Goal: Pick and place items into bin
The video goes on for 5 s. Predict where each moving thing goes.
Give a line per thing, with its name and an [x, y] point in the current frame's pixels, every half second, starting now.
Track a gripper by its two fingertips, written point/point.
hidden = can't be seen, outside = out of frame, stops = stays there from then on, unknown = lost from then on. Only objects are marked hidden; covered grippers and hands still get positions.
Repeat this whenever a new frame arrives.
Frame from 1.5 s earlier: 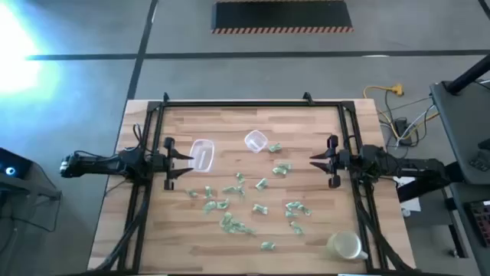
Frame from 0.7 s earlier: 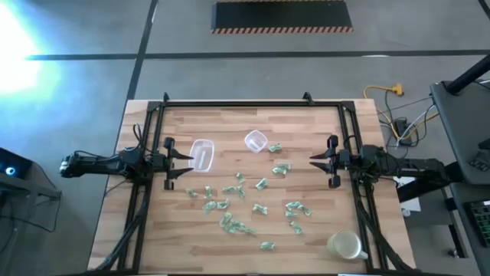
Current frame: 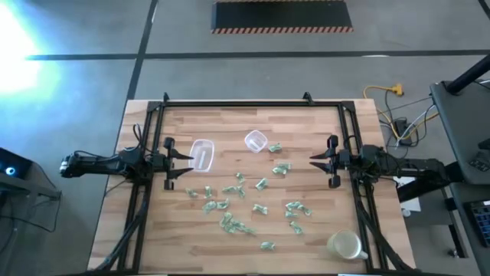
robot's left gripper: [193, 160]/[193, 168] [193, 160]/[193, 168] [193, 160]/[193, 168] [193, 160]/[193, 168] [191, 155]/[192, 164] [186, 160]/[185, 170] [191, 169]/[188, 178] [214, 182]/[211, 191] [204, 177]/[205, 185] [200, 183]/[201, 191] [194, 188]/[195, 196]
robot's right gripper: [310, 162]/[310, 159] [310, 162]/[310, 159] [311, 160]/[311, 157] [313, 158]/[313, 154] [314, 156]/[314, 153] [316, 160]/[316, 156] [319, 159]/[319, 155] [316, 163]/[315, 159] [316, 175]/[315, 171] stops

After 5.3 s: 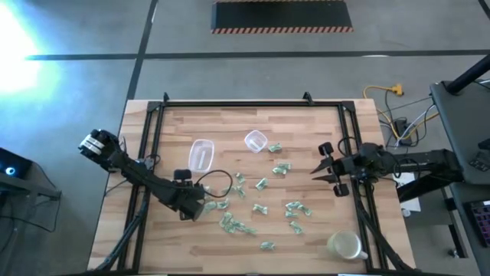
robot's left gripper: [193, 191]/[194, 199] [193, 194]/[193, 197] [196, 194]/[196, 194] [203, 167]/[203, 167] [199, 155]/[199, 155] [201, 151]/[203, 156] stops
robot's right gripper: [311, 178]/[310, 175] [311, 178]/[310, 175] [311, 178]/[310, 174] [311, 178]/[309, 174] [311, 178]/[309, 174] [310, 179]/[308, 175] [297, 173]/[297, 170] [283, 158]/[283, 155] [278, 150]/[278, 146] stops

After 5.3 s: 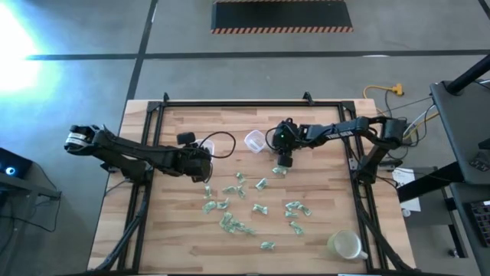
green wrapped candy: [275, 147] [269, 145] [263, 143] [256, 140] stops
robot's left gripper: [202, 148]/[204, 155] [202, 148]/[204, 155] [202, 148]/[204, 155] [202, 148]/[204, 155] [202, 148]/[204, 155] [207, 169]/[208, 176] [207, 187]/[207, 195] [209, 190]/[209, 197] [211, 193]/[210, 201] [210, 197]/[210, 198] [210, 192]/[210, 192]
robot's right gripper: [277, 149]/[278, 145] [279, 145]/[279, 145] [270, 138]/[270, 138] [259, 140]/[259, 140] [258, 142]/[258, 139] [265, 152]/[265, 146] [266, 161]/[265, 157] stops

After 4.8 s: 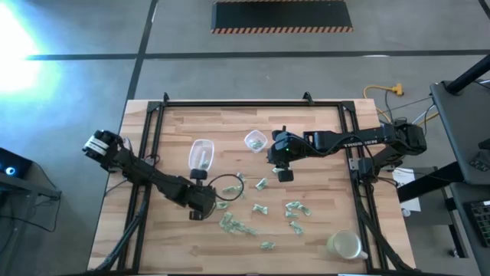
green wrapped candy: hidden [212, 172] [205, 165] [200, 164] stops
green wrapped candy: [261, 184] [261, 184] [261, 184] [261, 184] [261, 184] [261, 184] [261, 184] [261, 181] [261, 178] [261, 174] [256, 149]
robot's left gripper: [209, 195]/[209, 195] [214, 185]/[214, 185] [200, 166]/[200, 166] [199, 165]/[199, 165] [198, 163]/[200, 168] [200, 167]/[202, 172] stops
robot's right gripper: [268, 162]/[267, 159] [268, 162]/[267, 159] [268, 162]/[267, 159] [268, 162]/[267, 159] [269, 168]/[268, 165] [270, 179]/[269, 177] [265, 186]/[264, 182] [265, 188]/[263, 182] [265, 183]/[264, 180] [261, 172]/[261, 172] [257, 138]/[257, 138]

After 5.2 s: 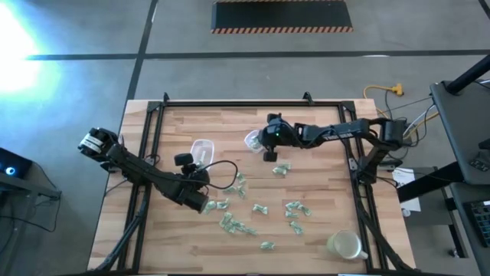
robot's left gripper: [200, 168]/[202, 173] [200, 168]/[202, 173] [201, 173]/[202, 179] [214, 203]/[213, 209] [213, 204]/[212, 211] [212, 205]/[212, 211] [211, 207]/[211, 207] [214, 199]/[214, 199] [207, 169]/[207, 170] [199, 155]/[199, 155] [203, 148]/[203, 148]
robot's right gripper: [258, 138]/[258, 138] [257, 140]/[258, 137] [258, 144]/[258, 138] [260, 151]/[260, 146] stops

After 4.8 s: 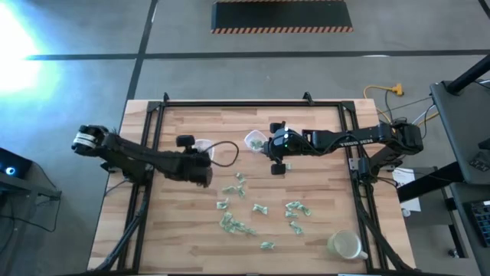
green wrapped candy: hidden hidden hidden hidden [279, 171] hidden hidden hidden [263, 159] [258, 140] [255, 138]
robot's left gripper: [200, 151]/[200, 151] [201, 148]/[201, 149] [203, 148]/[203, 150] [203, 149]/[205, 155] [203, 149]/[205, 155] [203, 150]/[205, 156] [204, 154]/[206, 160] stops
robot's right gripper: [262, 152]/[262, 148] [262, 152]/[262, 149] [262, 152]/[262, 149] [274, 168]/[274, 165] [277, 173]/[277, 170] [276, 174]/[275, 172] [276, 173]/[276, 171] [276, 171]/[276, 171] [266, 164]/[266, 164] [255, 140]/[255, 140] [255, 138]/[255, 138]

